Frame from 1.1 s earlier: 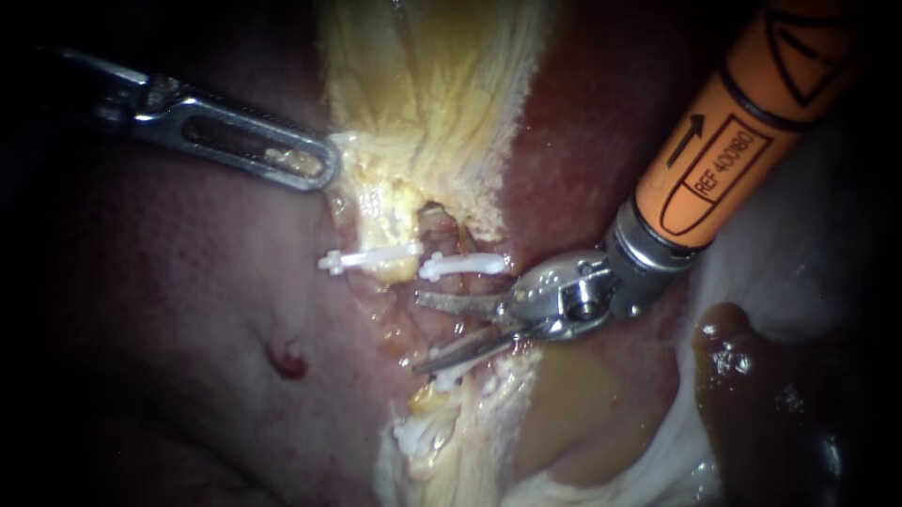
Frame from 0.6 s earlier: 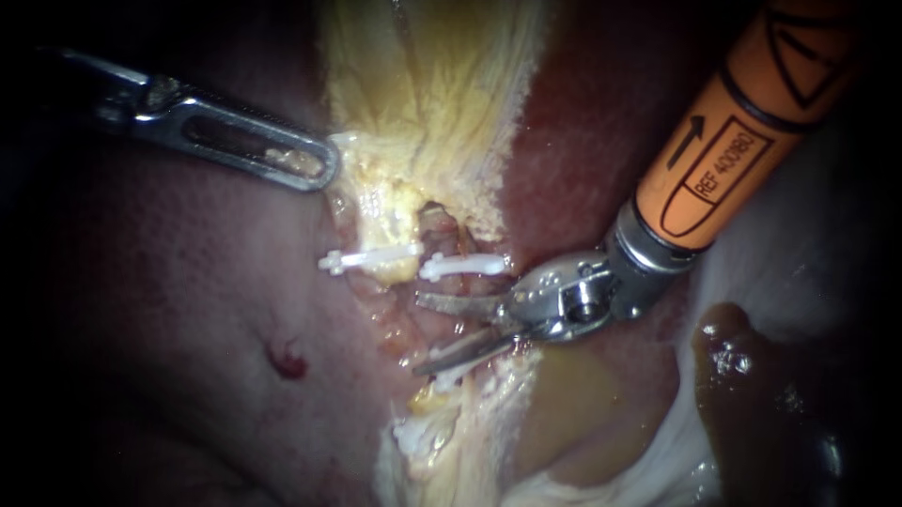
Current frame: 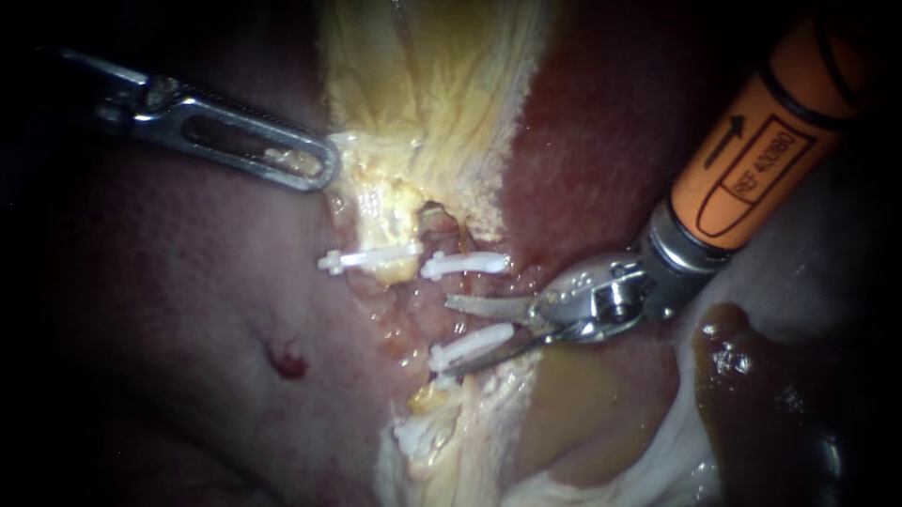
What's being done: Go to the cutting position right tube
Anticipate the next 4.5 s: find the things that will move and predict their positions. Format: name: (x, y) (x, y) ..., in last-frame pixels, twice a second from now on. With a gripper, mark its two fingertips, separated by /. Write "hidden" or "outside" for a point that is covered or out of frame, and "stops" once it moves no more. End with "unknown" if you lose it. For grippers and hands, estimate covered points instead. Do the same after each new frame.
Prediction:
white surgical clip: (464, 265) (462, 268) (461, 268) (461, 268) (457, 270) (452, 270) (452, 280) (438, 286) stops
pair of white surgical clips: (471, 352) (468, 358) (467, 359) (467, 361) (465, 362) (461, 365) (459, 372) (445, 379) stops
thin reddish tissue tube: (464, 293) (464, 293) (464, 293) (464, 293) (462, 294) (458, 296) (459, 300) (444, 306) stops
right gripper: (445, 300)/(441, 373) (472, 293)/(467, 366) (476, 286)/(472, 358) (455, 289)/(450, 356) (421, 287)/(421, 353) (396, 289)/(396, 355) (389, 300)/(399, 372) (366, 317)/(379, 386) stops

